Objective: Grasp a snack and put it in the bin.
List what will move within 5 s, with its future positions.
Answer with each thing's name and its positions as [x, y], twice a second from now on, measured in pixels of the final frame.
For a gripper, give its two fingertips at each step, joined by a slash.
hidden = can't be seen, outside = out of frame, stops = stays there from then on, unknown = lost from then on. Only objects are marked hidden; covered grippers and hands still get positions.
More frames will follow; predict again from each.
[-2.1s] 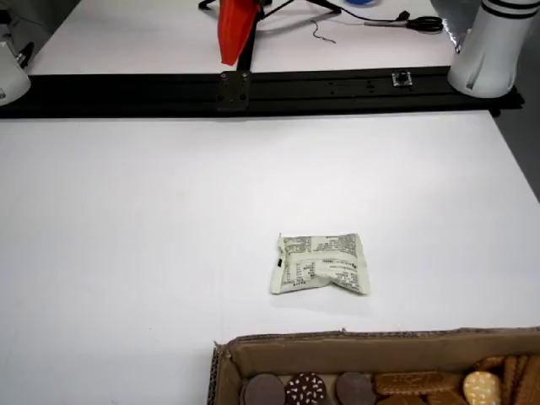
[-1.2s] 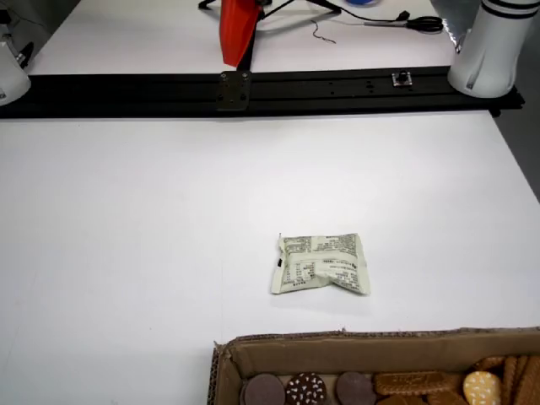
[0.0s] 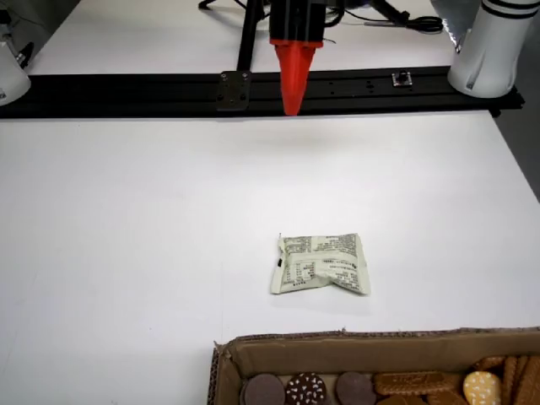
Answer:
pale green snack packet: [321, 263] [321, 263] [321, 263] [321, 263] [321, 263] [321, 263] [321, 263] [321, 263] [320, 269] [320, 274] [320, 279]
red gripper: [291, 115]/[291, 112] [308, 149]/[308, 146] [311, 181]/[311, 178] [315, 203]/[315, 201] [318, 214]/[318, 212] [320, 225]/[319, 220] [323, 249]/[323, 238] [327, 275]/[326, 248] [326, 279]/[325, 256] [325, 283]/[325, 264] [324, 288]/[324, 272]

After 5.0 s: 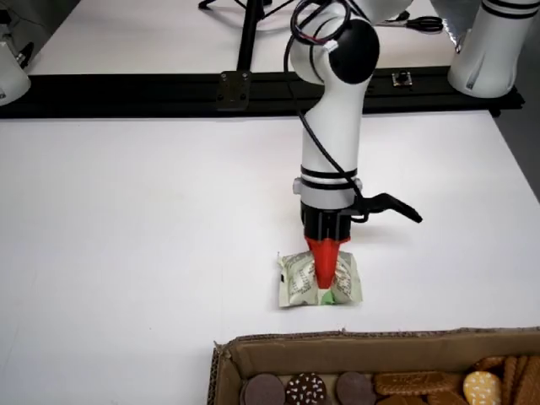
pale green snack packet: [320, 279] [313, 256] [307, 221] [309, 186] [319, 180] [334, 232] [368, 298] [374, 367] [377, 395] stops
red gripper: [324, 288]/[324, 272] [316, 266]/[317, 251] [311, 231]/[312, 216] [315, 195]/[316, 181] [327, 191]/[329, 176] [341, 246]/[348, 228] [372, 314]/[378, 293] [405, 349]/[403, 322] [395, 340]/[394, 326] [342, 285]/[344, 281] [305, 215]/[307, 212]

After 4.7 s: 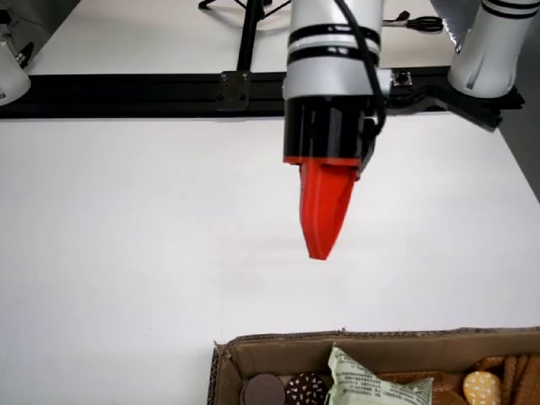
red gripper: [317, 258]/[319, 255] [298, 187]/[299, 184] [289, 121]/[290, 119] [320, 81]/[320, 79] [325, 63]/[325, 61] [310, 66]/[310, 64] [303, 73]/[303, 70] [300, 65]/[300, 63] [297, 52]/[298, 50] [298, 44]/[299, 42] [301, 42]/[301, 41]

